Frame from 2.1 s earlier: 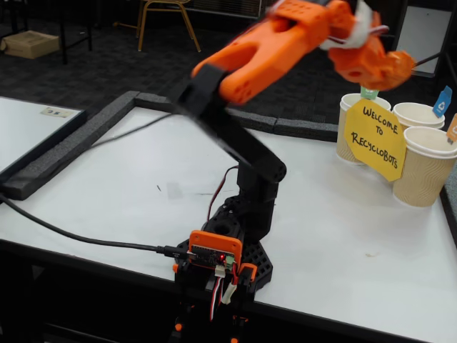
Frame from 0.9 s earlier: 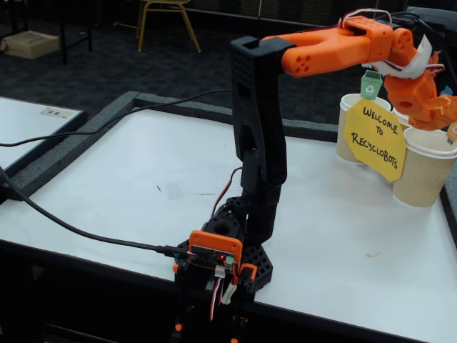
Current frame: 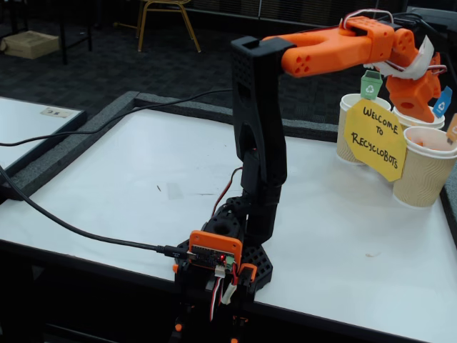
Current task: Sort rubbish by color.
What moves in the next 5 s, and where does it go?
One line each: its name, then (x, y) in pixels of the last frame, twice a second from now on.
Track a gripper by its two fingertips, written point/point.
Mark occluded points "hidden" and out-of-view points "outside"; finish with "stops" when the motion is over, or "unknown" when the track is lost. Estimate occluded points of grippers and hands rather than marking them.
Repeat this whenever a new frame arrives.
gripper: (433, 121)/(436, 111) (438, 103)/(441, 93) (339, 43)/(339, 43) (256, 63)/(256, 63) (187, 89)/(187, 89) (153, 104)/(153, 104) (130, 125)/(130, 125) (156, 123)/(156, 123) (261, 107)/(261, 107) (358, 138)/(358, 138) (398, 194)/(398, 194)

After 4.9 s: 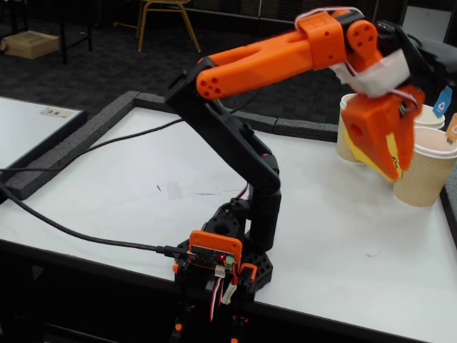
gripper: (394, 177)/(394, 177) (396, 204)/(396, 204) (374, 172)/(374, 172) (304, 134)/(304, 134) (267, 120)/(267, 120) (274, 137)/(274, 137) (267, 157)/(267, 157) (266, 169)/(266, 169) (264, 180)/(264, 180) stops

